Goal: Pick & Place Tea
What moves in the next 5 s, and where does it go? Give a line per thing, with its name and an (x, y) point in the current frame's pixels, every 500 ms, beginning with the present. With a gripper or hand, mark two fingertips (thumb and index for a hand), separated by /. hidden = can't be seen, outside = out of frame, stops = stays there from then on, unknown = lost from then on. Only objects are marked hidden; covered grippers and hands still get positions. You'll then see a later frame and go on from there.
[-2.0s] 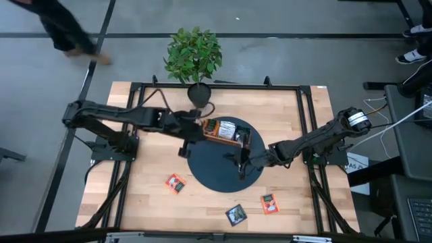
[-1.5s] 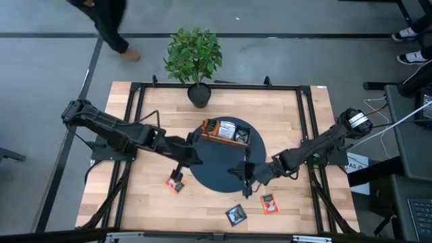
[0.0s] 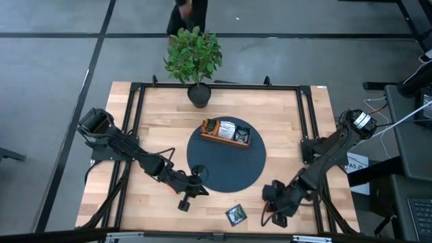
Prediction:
orange tea packet: (270, 204) (270, 204) (270, 204) (269, 204) (266, 202) (256, 194) (254, 194) (254, 194) (254, 194) (253, 195) (250, 197)
passerby's hand: (190, 14)/(186, 18) (229, 15)/(225, 18) (248, 2)/(246, 5) outside outside outside outside (207, 6)/(211, 9) (156, 14)/(160, 18) (88, 27)/(93, 32) (47, 42)/(54, 46)
robot's left gripper: (209, 194)/(209, 194) (210, 195)/(210, 195) (210, 194)/(210, 194) (211, 192)/(211, 193) (211, 192)/(211, 193) (220, 182)/(220, 184) (227, 181)/(227, 185) (227, 181)/(227, 185) (227, 180)/(227, 184) (227, 178)/(228, 182) (228, 176)/(229, 180)
robot's right gripper: (266, 211)/(266, 210) (273, 206)/(273, 205) (273, 210)/(273, 210) (273, 208)/(273, 208) (271, 202)/(271, 202) (261, 193)/(261, 193) (259, 194)/(259, 194) (259, 200)/(259, 200) (260, 202)/(260, 202) (259, 201)/(259, 201) (256, 203)/(256, 203)

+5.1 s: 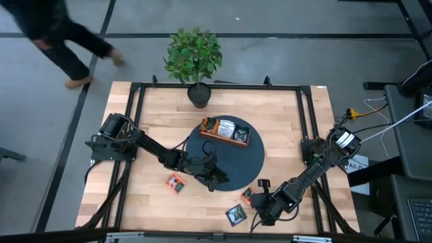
orange tea packet: (250, 197) (246, 195) (246, 194) (245, 194) (245, 194) (244, 194) (244, 194) (243, 194) stops
robot's left gripper: (227, 176)/(229, 181) (236, 191)/(238, 196) (239, 194)/(240, 200) (238, 193)/(239, 198) (238, 196)/(238, 199) (234, 190)/(235, 194) (235, 184)/(237, 189) (234, 185)/(236, 190) (234, 184)/(237, 189) (233, 188)/(235, 193) (234, 191)/(236, 196)
robot's right gripper: (255, 203)/(255, 203) (252, 200)/(252, 200) (251, 199)/(251, 199) (251, 200)/(251, 200) (251, 200)/(251, 200) (251, 200)/(251, 200) (251, 200)/(251, 200) (250, 199)/(250, 199) stops

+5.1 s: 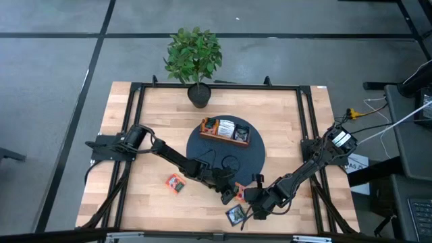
orange tea packet: (240, 192) (241, 194) (239, 192) (225, 171) (211, 151) (210, 137) (211, 128) stops
robot's left gripper: (234, 192)/(236, 195) (236, 194)/(236, 194) (233, 195)/(233, 195) (218, 182)/(218, 182) (206, 155)/(206, 155) (203, 132)/(203, 132) (203, 127)/(203, 127) (204, 125)/(204, 125) (203, 128)/(203, 128) (204, 126)/(203, 129) (199, 119)/(198, 124)
robot's right gripper: (247, 197)/(247, 197) (247, 198)/(247, 198) (251, 205)/(251, 205) (248, 199)/(248, 199) (239, 182)/(239, 181) (233, 170)/(233, 169) (234, 166)/(234, 165) (232, 162)/(233, 161) stops

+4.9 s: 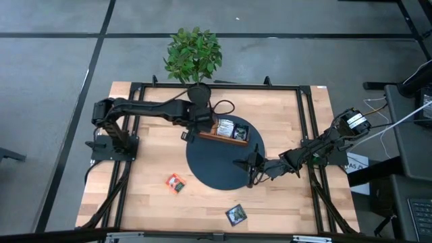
orange tea packet: (175, 183) (175, 183) (175, 183) (175, 183) (175, 183) (176, 184) (177, 184) (181, 184) (187, 184) (190, 184) (192, 184)
robot's left gripper: (201, 120)/(199, 124) (193, 128)/(193, 128) (181, 154)/(181, 154) (171, 168)/(171, 168) (166, 177)/(166, 177) (172, 179)/(172, 179) (171, 179)/(171, 179) (173, 180)/(173, 180) (181, 181)/(181, 181) (185, 184)/(185, 184) (187, 183)/(187, 183)
robot's right gripper: (233, 163)/(233, 161) (233, 161)/(233, 160) (233, 161)/(233, 160) (222, 169)/(222, 169) (209, 179)/(209, 178) (208, 180)/(209, 179) (209, 180)/(209, 179) (209, 180)/(209, 179) (209, 180)/(209, 179) (206, 185)/(209, 181) (205, 184)/(209, 178)

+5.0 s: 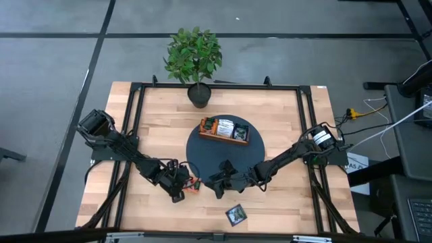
orange tea packet: (192, 184) (192, 182) (194, 180) (194, 180) (194, 181) (200, 178) (209, 173) (210, 168) (208, 166) stops
robot's left gripper: (187, 183)/(187, 183) (188, 181)/(188, 181) (189, 180)/(189, 180) (191, 180)/(191, 180) (193, 187)/(193, 187) (190, 182)/(190, 182) (201, 164)/(201, 170) (208, 163)/(208, 171) (211, 158)/(211, 167) (211, 162)/(210, 169) (211, 165)/(211, 165)
robot's right gripper: (205, 184)/(209, 178) (199, 186)/(205, 179) (198, 185)/(203, 179) (200, 182)/(203, 179) (202, 181)/(202, 181) (206, 178)/(206, 178) (214, 173)/(214, 173) (215, 166)/(215, 166) (214, 165)/(214, 165) stops

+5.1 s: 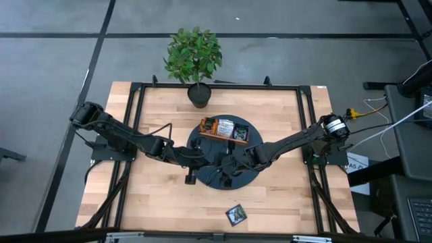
orange tea packet: (208, 165) (207, 163) (203, 149) (202, 137) (204, 131) (207, 129) stops
robot's left gripper: (211, 165)/(211, 165) (207, 161)/(207, 161) (200, 147)/(200, 147) (202, 133)/(202, 133) (205, 129)/(206, 129) (208, 128)/(208, 128) (208, 130)/(208, 130) (210, 128)/(210, 129) (210, 129)/(210, 129) (210, 127)/(210, 130) (209, 122)/(209, 127)
robot's right gripper: (213, 164)/(213, 162) (214, 163)/(215, 155) (217, 162)/(219, 155) (215, 165)/(217, 160) stops

